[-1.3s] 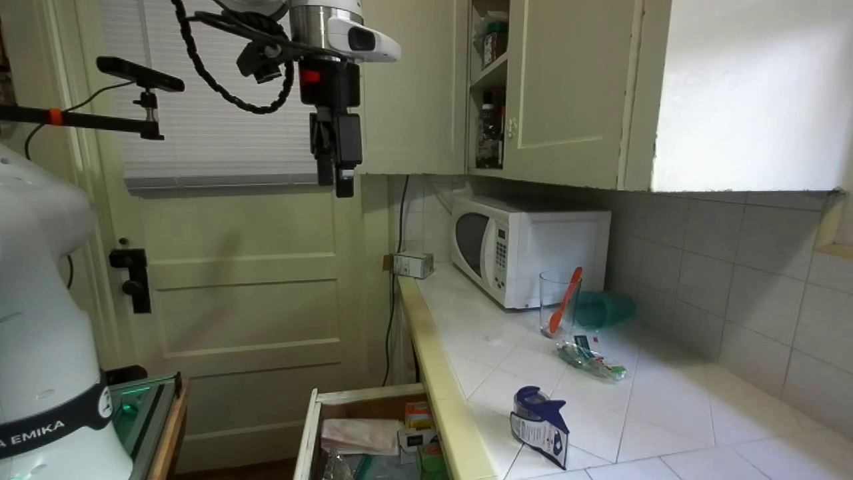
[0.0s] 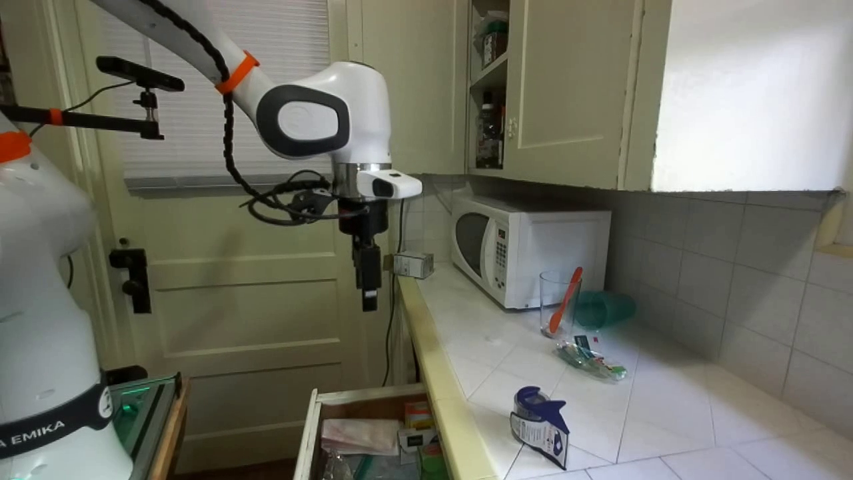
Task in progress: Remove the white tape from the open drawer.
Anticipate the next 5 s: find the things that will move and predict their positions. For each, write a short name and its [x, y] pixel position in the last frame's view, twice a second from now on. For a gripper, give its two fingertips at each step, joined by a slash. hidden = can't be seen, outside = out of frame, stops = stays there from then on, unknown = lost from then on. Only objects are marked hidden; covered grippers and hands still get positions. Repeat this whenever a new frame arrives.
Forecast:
gripper: [372, 308]/[363, 288] [350, 350]/[351, 325] [355, 360]/[358, 333] [349, 439]/[351, 407] [338, 474]/[343, 439] outside/[355, 460] outside outside outside outside outside

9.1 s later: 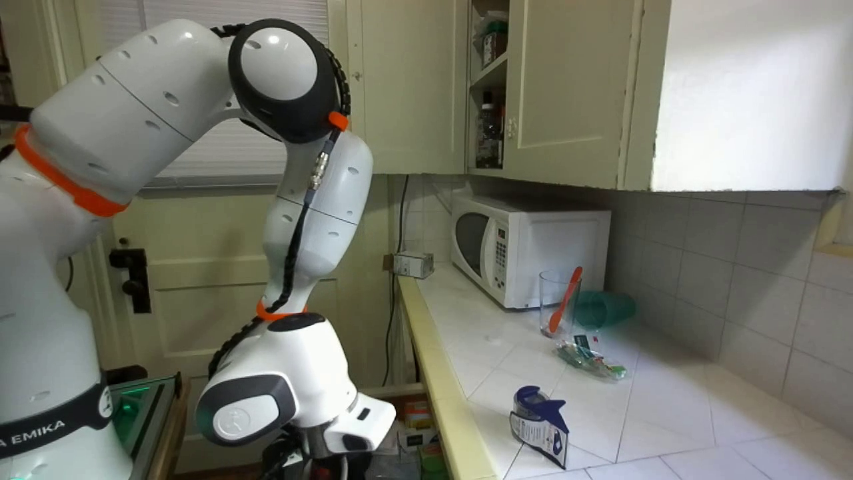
white tape roll: hidden [378, 475] [376, 432] [386, 378] [412, 363] [441, 351] [480, 352] [489, 385] [512, 383] [531, 371] [529, 386]
gripper: outside outside [381, 438]/[380, 436] [394, 383]/[393, 382] [433, 360]/[432, 357] [444, 352]/[442, 350] [481, 356]/[477, 353] [489, 390]/[483, 387] [510, 389]/[504, 386] [526, 378]/[518, 377] [519, 409]/[509, 408]

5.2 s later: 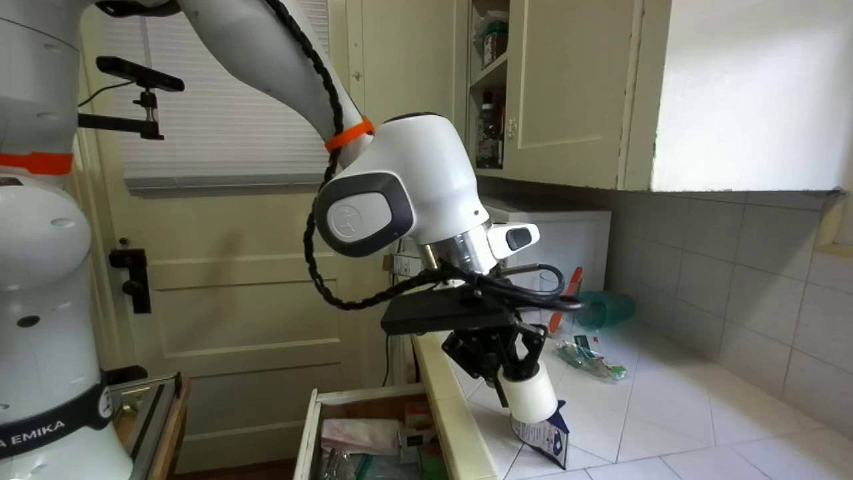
white tape roll: [528, 392] [545, 364] [517, 353] [500, 367] [541, 369] [550, 371] [548, 373] [538, 379] [540, 383] stops
gripper: [519, 402]/[509, 402] [538, 378]/[527, 379] [505, 362]/[495, 364] [487, 379]/[476, 380] [534, 380]/[523, 381] [541, 384]/[531, 385] [537, 385]/[527, 385] [529, 391]/[519, 392] [529, 395]/[519, 395] [547, 387]/[505, 389] [556, 359]/[495, 364]

